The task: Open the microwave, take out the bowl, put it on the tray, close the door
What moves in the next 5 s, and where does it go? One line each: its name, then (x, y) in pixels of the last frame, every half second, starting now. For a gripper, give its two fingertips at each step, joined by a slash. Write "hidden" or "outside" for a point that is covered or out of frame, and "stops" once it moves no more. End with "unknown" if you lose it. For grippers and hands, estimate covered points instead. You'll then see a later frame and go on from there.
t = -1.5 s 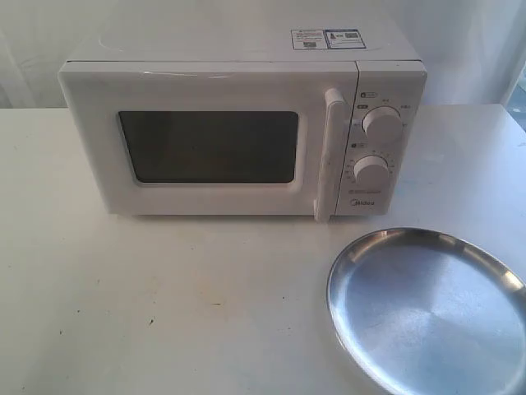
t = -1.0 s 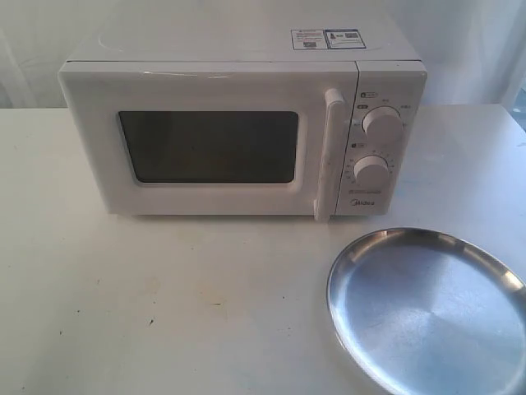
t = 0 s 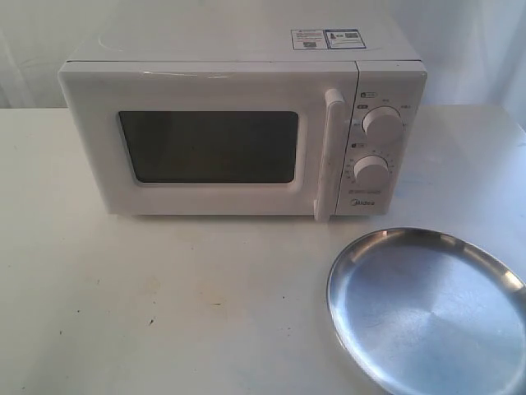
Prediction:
white microwave door: (210, 140) (210, 140) (210, 140) (210, 140) (210, 140) (210, 140) (210, 140) (209, 140) (207, 152) (204, 174) (201, 179)
robot's right gripper: outside outside outside (378, 110)/(378, 110) (362, 163)/(362, 163) (347, 173)/(367, 154) (322, 152)/(344, 131) (311, 156)/(321, 147) (309, 166)/(317, 155) (290, 228)/(291, 213) (294, 242)/(296, 212)

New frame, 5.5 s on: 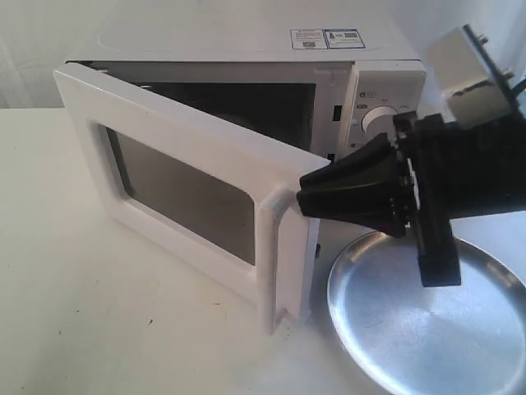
white microwave door: (192, 191) (188, 194) (190, 193) (135, 214) (80, 235) (59, 239) stops
cream bowl: hidden (215, 144) (215, 144) (215, 144) (215, 144) (215, 144) (215, 144) (213, 143) (289, 183) (417, 267) (433, 303)
robot's right gripper: (299, 208)/(301, 193) (357, 113)/(357, 113) (294, 191)/(294, 191) (251, 230)/(251, 229) (224, 192)/(224, 192) (202, 174)/(217, 143) (192, 173)/(205, 141) (203, 166)/(205, 163) (207, 178)/(210, 175) (392, 310)/(396, 307) (396, 304)/(399, 301)

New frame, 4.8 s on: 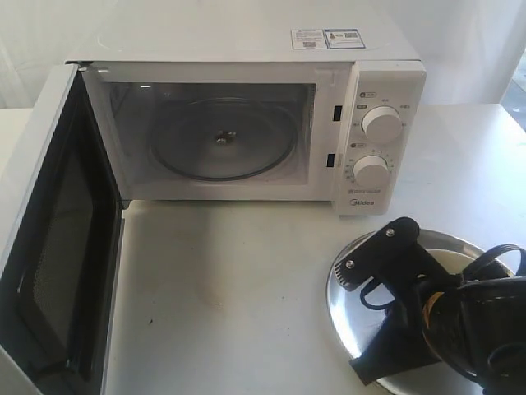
white microwave door: (58, 239) (58, 239) (58, 239) (58, 239) (58, 239) (58, 239) (58, 239) (58, 239) (57, 239) (76, 238) (160, 181)
cream bowl: (433, 300) (432, 306) (431, 311) (431, 311) (431, 311) (431, 311) hidden (431, 311) stops
robot's right gripper: (398, 314)/(402, 311) (383, 318)/(387, 315) (378, 322)/(384, 316) (344, 308)/(365, 288) (199, 214)/(199, 214) outside (18, 187)/(18, 187) outside outside outside (206, 13)/(206, 13)

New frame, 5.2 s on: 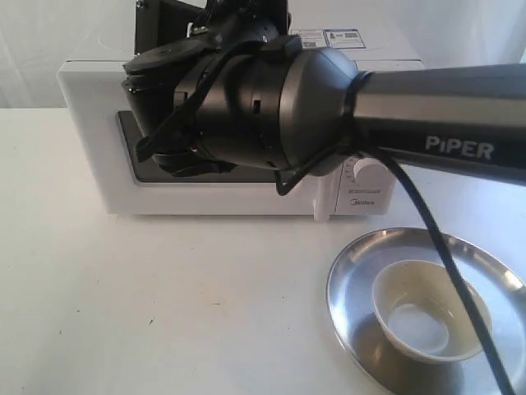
robot's right gripper: (264, 7)/(264, 7) (235, 40)/(235, 39) outside (372, 172)/(372, 172) (479, 157)/(479, 157) outside outside outside outside outside outside

